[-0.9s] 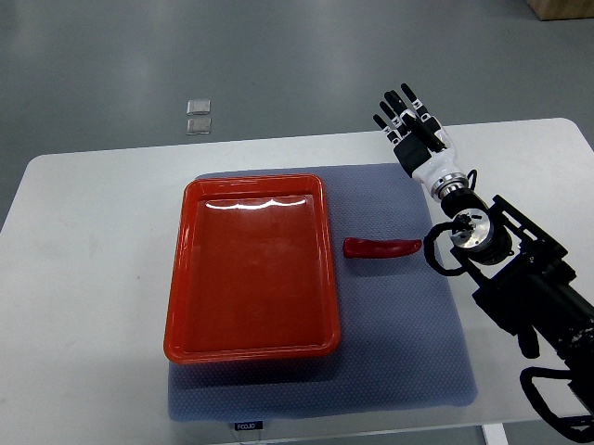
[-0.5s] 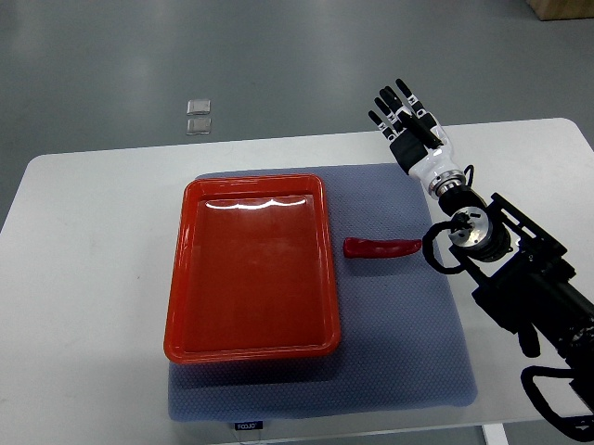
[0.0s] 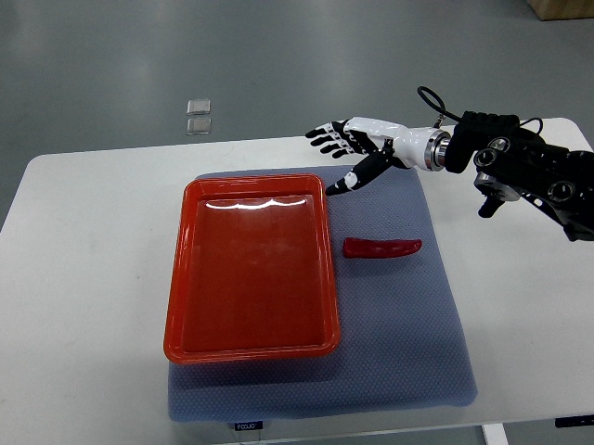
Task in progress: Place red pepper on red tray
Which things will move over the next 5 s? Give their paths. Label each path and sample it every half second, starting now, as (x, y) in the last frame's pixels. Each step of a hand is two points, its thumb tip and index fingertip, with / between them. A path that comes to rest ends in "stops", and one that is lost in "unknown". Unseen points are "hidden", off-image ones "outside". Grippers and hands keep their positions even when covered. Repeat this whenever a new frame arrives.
red pepper: (381, 248) (381, 248) (381, 248) (381, 248) (381, 248) (381, 251) (388, 220) (305, 213) (256, 222) (269, 236) (275, 252)
black and white robot hand: (328, 192)/(321, 150) (356, 237)/(328, 193) (369, 264)/(338, 219) (373, 271)/(346, 227) (375, 271)/(352, 232) (379, 265)/(360, 246) (382, 234)/(370, 213) (301, 227)/(286, 206) (253, 236)/(237, 215) (263, 250)/(251, 230) (270, 264)/(249, 225)

